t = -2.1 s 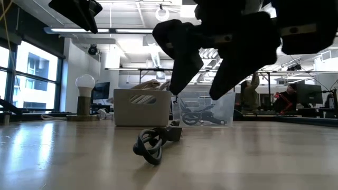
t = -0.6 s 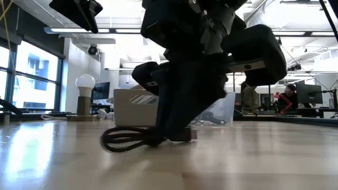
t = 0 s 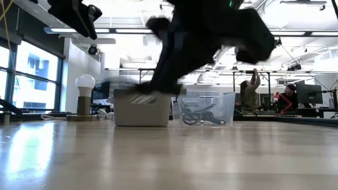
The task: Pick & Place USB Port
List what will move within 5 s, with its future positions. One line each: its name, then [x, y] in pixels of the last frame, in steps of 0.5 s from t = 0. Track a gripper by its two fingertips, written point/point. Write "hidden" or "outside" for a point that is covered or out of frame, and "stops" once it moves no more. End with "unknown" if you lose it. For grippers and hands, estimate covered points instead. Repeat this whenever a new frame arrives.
coiled black USB cable: [145, 88] [186, 20] [195, 40] [198, 62] [199, 85] [197, 108] stops
robot's left gripper: [95, 38]/[89, 36] [100, 53]/[94, 52] [109, 52]/[103, 52] [108, 53]/[102, 52] [106, 53]/[100, 52] [106, 54]/[100, 53] [120, 20]/[112, 18] outside outside [78, 11]/[72, 12] [77, 20]/[70, 21]
robot's right gripper: [157, 88]/[157, 87] [193, 22]/[193, 21] [202, 27]/[202, 27] [200, 60]/[201, 60] [200, 83]/[200, 83] [197, 86]/[201, 88] [198, 20]/[196, 27] outside [254, 5]/[248, 10] [250, 19]/[245, 23] [252, 34]/[252, 34]

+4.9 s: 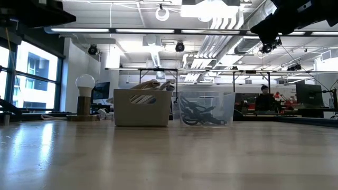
robot's left gripper: [75, 18]/[69, 19] [77, 25]/[70, 26] [77, 26]/[70, 26] [77, 27]/[70, 27] [76, 31]/[69, 32] [75, 34]/[68, 34] [74, 42]/[67, 43] [77, 61]/[77, 61] [79, 66]/[79, 66] stops
robot's right gripper: [252, 29]/[252, 30] [256, 37]/[256, 37] [253, 41]/[253, 41] [252, 52]/[252, 52] [253, 64]/[253, 64] [254, 65]/[254, 65] [255, 68]/[255, 68] [255, 68]/[255, 68] [255, 68]/[255, 68] [255, 68]/[255, 68] [260, 55]/[259, 55]

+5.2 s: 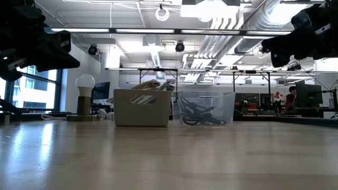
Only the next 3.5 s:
robot's left gripper: [77, 68]/[77, 68] [76, 68]/[76, 68] [76, 68]/[76, 68] [77, 53]/[77, 53] stops

